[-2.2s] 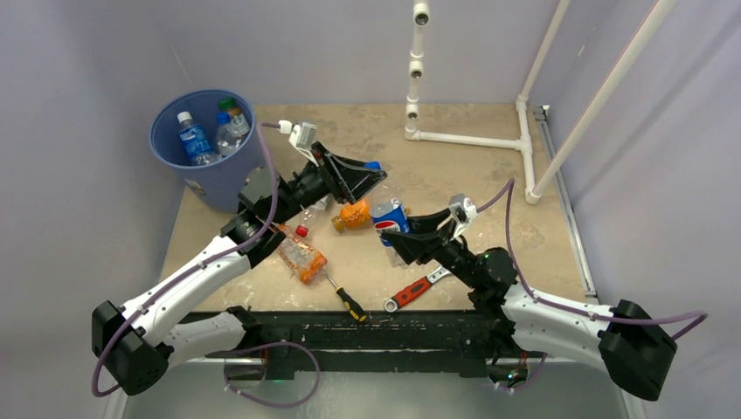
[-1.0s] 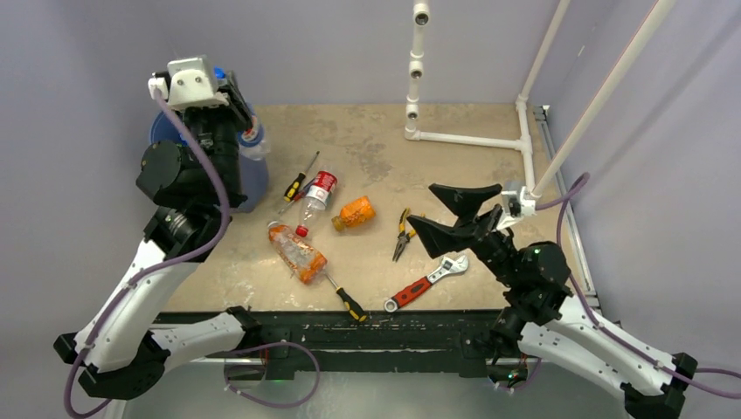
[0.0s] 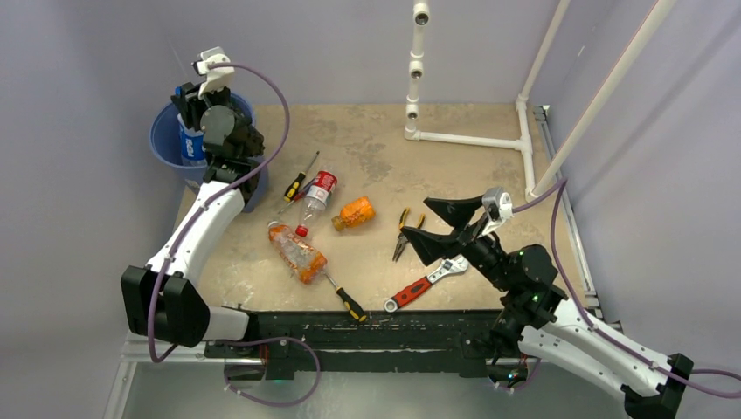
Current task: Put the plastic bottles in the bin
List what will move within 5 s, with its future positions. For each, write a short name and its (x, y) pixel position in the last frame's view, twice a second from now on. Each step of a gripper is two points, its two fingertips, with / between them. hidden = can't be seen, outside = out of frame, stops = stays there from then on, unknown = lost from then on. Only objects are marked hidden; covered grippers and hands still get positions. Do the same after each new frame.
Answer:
blue-label Pepsi bottle: (191, 137) (194, 140) (193, 138) (191, 133) (196, 133) (202, 135) (208, 137) (214, 139) (218, 140) (221, 142) (222, 146)
robot's left gripper: (173, 93)/(186, 88) (176, 109)/(188, 102) (170, 112)/(182, 104) (160, 96)/(172, 89) (174, 98)/(186, 92) (177, 104)/(188, 99) (185, 113)/(196, 108) (180, 119)/(205, 108) (194, 93)/(236, 75) (284, 165)/(316, 165) (296, 190)/(322, 190)
robot's right gripper: (402, 226)/(423, 199) (401, 227)/(422, 201) (401, 227)/(423, 201) (401, 227)/(423, 201) (399, 229)/(420, 203) (399, 229)/(420, 203) (398, 230)/(420, 204) (398, 231)/(419, 204) (391, 229)/(413, 205) (364, 227)/(391, 220) (359, 184)/(382, 185)

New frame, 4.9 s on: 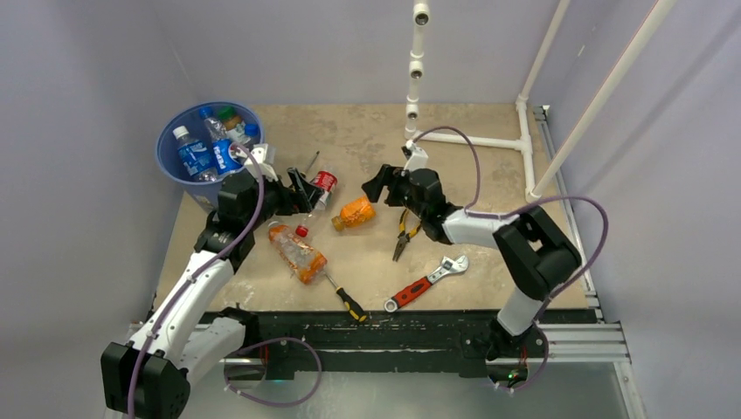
small orange juice bottle: (354, 214) (357, 217) (359, 224) (359, 237) (358, 237) (357, 237) (359, 232) (381, 218) (391, 209) stops
robot's left gripper: (295, 190)/(322, 189) (304, 197)/(328, 196) (313, 204)/(335, 203) (335, 237)/(358, 234) (313, 220)/(337, 213) (315, 223)/(338, 216) (314, 220)/(338, 214) (322, 172)/(344, 173) (373, 180)/(385, 191) (384, 186)/(392, 195) (385, 185)/(392, 192)
robot's right gripper: (362, 186)/(386, 186) (353, 196)/(370, 194) (367, 229)/(383, 226) (362, 210)/(385, 203) (353, 229)/(376, 214) (354, 245)/(375, 229) (357, 243)/(372, 230) (380, 231)/(391, 213) (385, 224)/(393, 205) stops

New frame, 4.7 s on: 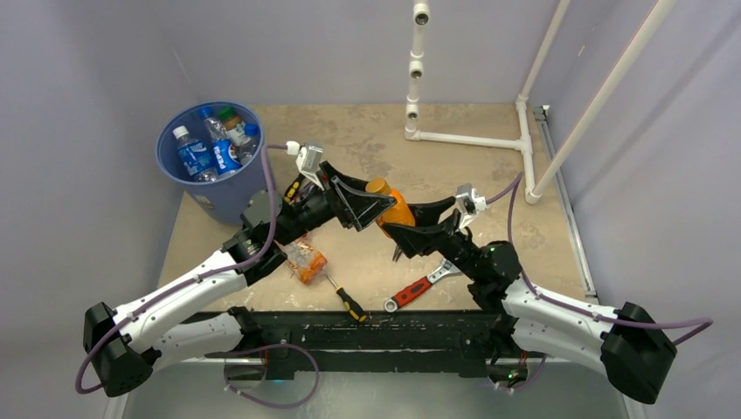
small orange juice bottle: (393, 206) (391, 206) (369, 184) (288, 164) (207, 143) hidden hidden hidden (209, 162) stops
robot's left gripper: (384, 186)/(395, 198) (384, 185)/(392, 192) (359, 157)/(371, 164) (215, 113)/(237, 111) (193, 114)/(213, 110) (189, 129)/(205, 124) (180, 144)/(195, 136) (178, 154)/(213, 135) (198, 124)/(240, 109) (243, 175)/(279, 169) (229, 187)/(266, 178)
robot's right gripper: (385, 222)/(393, 205) (384, 223)/(392, 206) (382, 224)/(396, 197) (398, 224)/(417, 197) (388, 230)/(407, 206) (391, 234)/(408, 209) (386, 236)/(405, 212) (385, 236)/(404, 212) (367, 232)/(388, 212) (315, 261)/(334, 239) (304, 265)/(325, 245)

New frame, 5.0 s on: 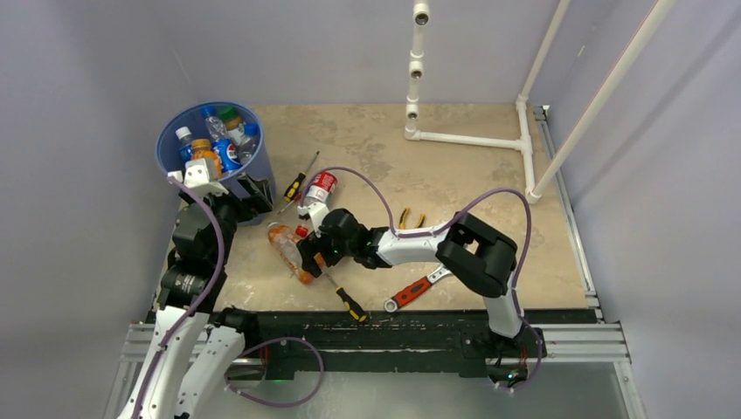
crushed clear bottle with orange label: (296, 252) (292, 249) (299, 244) (353, 219) (366, 207) (366, 206) (366, 205) (366, 202) (306, 146) (243, 125) hidden
robot's left gripper: (230, 186)/(267, 178) (229, 187)/(266, 179) (234, 180)/(270, 171) (270, 156)/(296, 151) (319, 155)/(330, 158) (336, 157)/(350, 163) (347, 161)/(352, 163) (341, 155)/(348, 158) (281, 103)/(292, 105) (170, 96)/(186, 91) (193, 101)/(207, 97)
robot's right gripper: (304, 266)/(325, 245) (304, 260)/(315, 250) (314, 250)/(318, 246) (369, 236)/(373, 231) (382, 224)/(386, 219) (380, 226)/(384, 221) (380, 226)/(384, 221) (371, 236)/(394, 212) (384, 232)/(407, 207) (382, 236)/(405, 213) (384, 240)/(407, 217)

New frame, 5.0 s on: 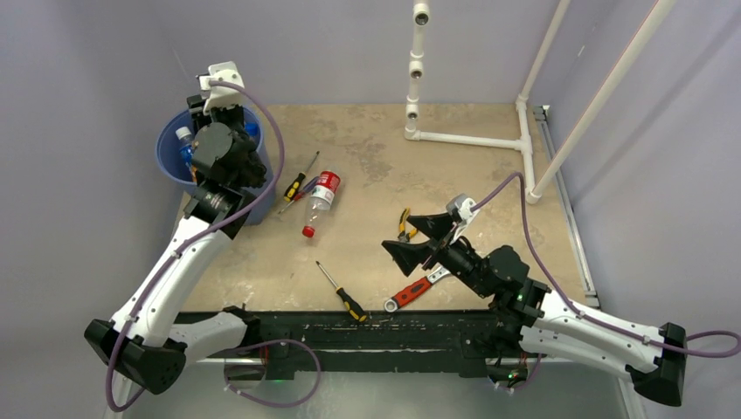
robot's left gripper: (193, 102)/(208, 98) (202, 123)/(215, 120) (207, 131)/(220, 127) (210, 139)/(222, 135) (208, 142)/(220, 137) (192, 144)/(204, 138) (179, 160)/(208, 148) (156, 144)/(192, 127) (217, 136)/(223, 135) (210, 154)/(217, 151) (214, 142)/(244, 133)
robot's right gripper: (384, 241)/(407, 217) (386, 242)/(409, 218) (386, 242)/(409, 219) (383, 243)/(406, 220) (381, 244)/(405, 221) (382, 243)/(405, 220) (382, 243)/(405, 220) (381, 244)/(404, 221) (378, 244)/(401, 222) (377, 245)/(401, 222) (358, 233)/(385, 216)

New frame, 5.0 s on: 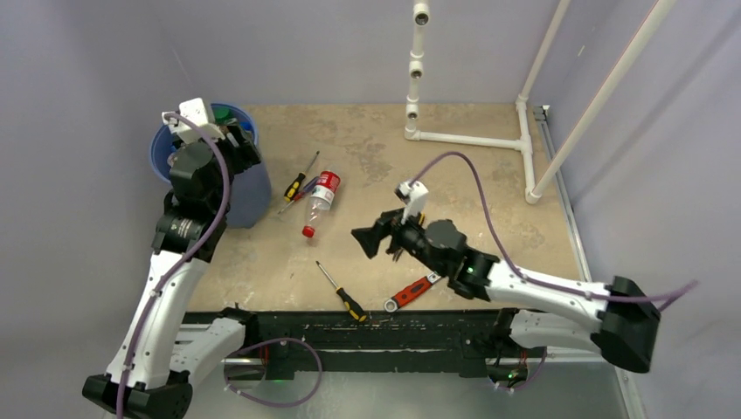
clear bottle with red label and cap: (322, 199) (322, 199) (322, 198) (322, 196) (328, 198) (338, 202) (355, 202) (376, 198) (386, 196) (385, 194) (380, 193)
robot's left gripper: (218, 141)/(248, 133) (266, 177)/(294, 178) (271, 188)/(296, 189) (275, 189)/(300, 190) (276, 189)/(300, 190) (276, 189)/(300, 190) (308, 192)/(326, 202) (343, 220)/(353, 234) (350, 225)/(356, 243) (354, 227)/(357, 244) (356, 232)/(358, 244)
robot's right gripper: (354, 229)/(382, 213) (336, 198)/(359, 198) (321, 189)/(344, 190) (317, 185)/(340, 188) (316, 186)/(334, 190) (333, 198)/(344, 203) (365, 206)/(370, 204) (377, 198)/(381, 192) (393, 191)/(398, 179) (386, 193)/(391, 182) (382, 189)/(387, 179)

